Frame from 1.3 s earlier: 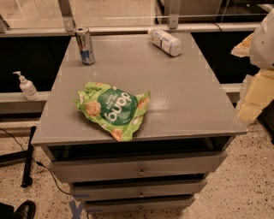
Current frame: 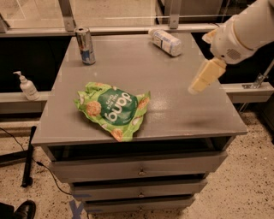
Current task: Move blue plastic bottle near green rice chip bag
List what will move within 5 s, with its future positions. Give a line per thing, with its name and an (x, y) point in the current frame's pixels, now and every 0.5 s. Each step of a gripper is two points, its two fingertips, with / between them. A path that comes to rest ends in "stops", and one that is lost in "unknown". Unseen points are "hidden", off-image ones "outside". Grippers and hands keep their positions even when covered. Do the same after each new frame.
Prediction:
clear plastic bottle with blue label: (166, 42) (166, 42) (166, 42) (166, 42) (166, 42) (166, 42) (166, 41) (165, 48) (164, 67) (163, 86) (159, 101)
green rice chip bag: (113, 109) (113, 109) (113, 109) (113, 109) (113, 109) (113, 109) (113, 109) (113, 109) (113, 109) (110, 111) (103, 116)
robot gripper: (191, 91)/(203, 38) (177, 67)/(189, 33) (164, 44)/(174, 27) (161, 47)/(171, 31) (158, 52)/(170, 35) (163, 51)/(172, 39) (166, 50)/(173, 39) (169, 57)/(176, 44) (174, 76)/(177, 60) (178, 96)/(178, 76) (178, 109)/(174, 88)

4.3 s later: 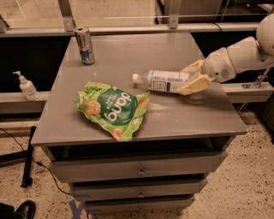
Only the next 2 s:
clear plastic bottle with blue label: (164, 82) (160, 96) (158, 103) (158, 107) (160, 109)
green rice chip bag: (113, 109) (105, 114) (101, 117) stops
robot gripper: (178, 92)/(179, 73) (178, 105)/(175, 84) (178, 112)/(173, 90) (180, 117)/(172, 90) (188, 126)/(170, 87)

